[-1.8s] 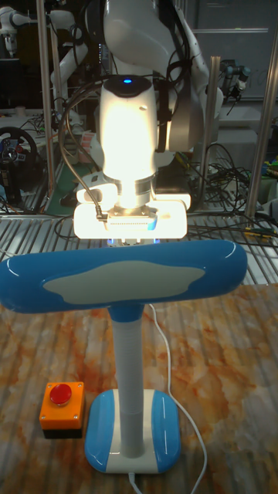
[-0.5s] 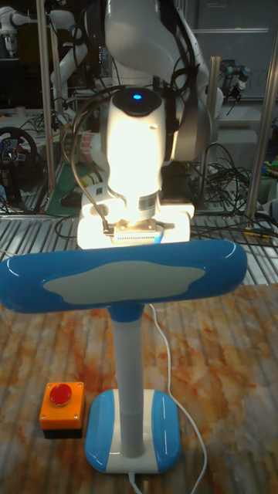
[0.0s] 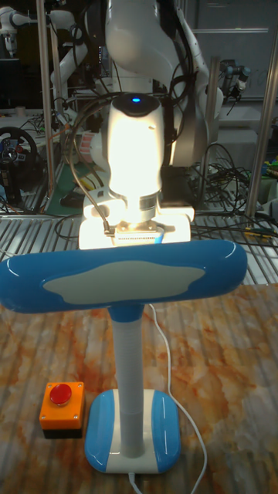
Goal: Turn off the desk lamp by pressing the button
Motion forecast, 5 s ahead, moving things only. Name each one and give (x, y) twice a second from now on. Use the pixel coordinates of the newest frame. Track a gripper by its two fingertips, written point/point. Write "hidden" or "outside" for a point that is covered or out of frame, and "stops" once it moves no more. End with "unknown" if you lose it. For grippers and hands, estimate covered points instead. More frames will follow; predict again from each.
robot gripper: (133, 293)/(136, 293) (134, 295)/(137, 295) (135, 299)/(138, 299) (136, 307)/(140, 307) (137, 315)/(141, 315) (138, 322)/(142, 322) (140, 330)/(143, 330) (141, 338)/(145, 338) (140, 347)/(144, 347) (140, 357)/(143, 357) (139, 365)/(143, 365)

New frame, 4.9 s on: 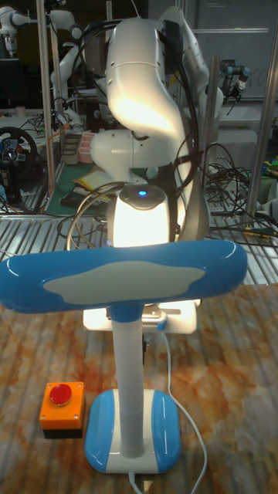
robot gripper: (139, 364)/(142, 364) (140, 370)/(144, 370) (141, 376)/(145, 376) (141, 383)/(144, 383) (137, 389)/(140, 389) (130, 395)/(133, 395) (128, 397)/(132, 397) (130, 395)/(134, 395) stops

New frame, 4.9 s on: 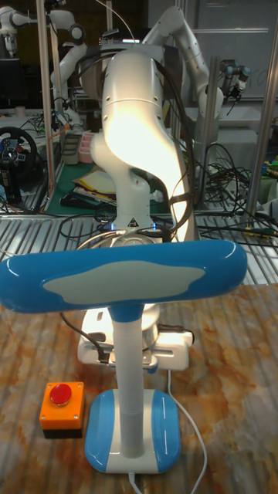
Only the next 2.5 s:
robot gripper: (132, 394)/(136, 394) (132, 395)/(135, 395) (131, 397)/(135, 397) (131, 394)/(134, 394) (130, 385)/(133, 385) (128, 376)/(132, 376)

